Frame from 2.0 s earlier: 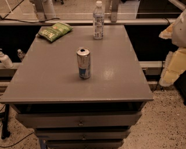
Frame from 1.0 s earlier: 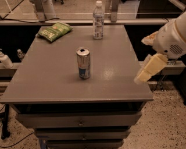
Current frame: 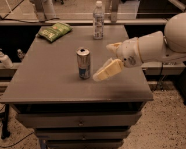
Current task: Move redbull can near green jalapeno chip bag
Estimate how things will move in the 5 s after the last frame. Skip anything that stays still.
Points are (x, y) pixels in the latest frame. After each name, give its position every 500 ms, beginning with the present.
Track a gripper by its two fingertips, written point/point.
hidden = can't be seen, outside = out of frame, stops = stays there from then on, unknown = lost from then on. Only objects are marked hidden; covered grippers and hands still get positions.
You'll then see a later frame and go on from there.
silver and blue Red Bull can: (84, 63) (84, 63) (84, 63) (84, 63) (84, 63) (84, 63) (84, 63) (84, 62) (84, 60) (83, 55) (80, 45)
robot gripper with yellow fingers: (95, 78)/(107, 47) (94, 78)/(106, 46) (92, 80)/(103, 46) (91, 80)/(101, 47) (90, 79)/(100, 47) (81, 77)/(93, 47) (72, 79)/(84, 49) (69, 75)/(79, 52) (69, 69)/(76, 53) (69, 61)/(73, 51) (66, 51)/(71, 42)

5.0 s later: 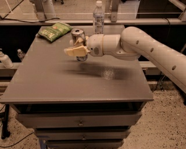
silver and blue Red Bull can: (80, 45) (76, 41) (75, 34) (75, 28) (72, 25) (68, 24) (64, 24) (64, 26) (64, 28) stops
robot gripper with yellow fingers: (66, 51)/(71, 42) (63, 47)/(68, 38) (63, 40)/(68, 32) (63, 33)/(68, 26) (61, 30)/(66, 23) (57, 29)/(62, 22) (53, 27)/(59, 21) (53, 30)/(59, 23) stops

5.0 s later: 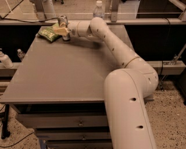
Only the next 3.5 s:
robot gripper with yellow fingers: (53, 30)/(59, 24) (53, 32)/(62, 23) (52, 34)/(64, 21) (54, 35)/(69, 21) (58, 40)/(76, 24) (65, 45)/(83, 27) (77, 46)/(95, 24) (88, 44)/(108, 18)

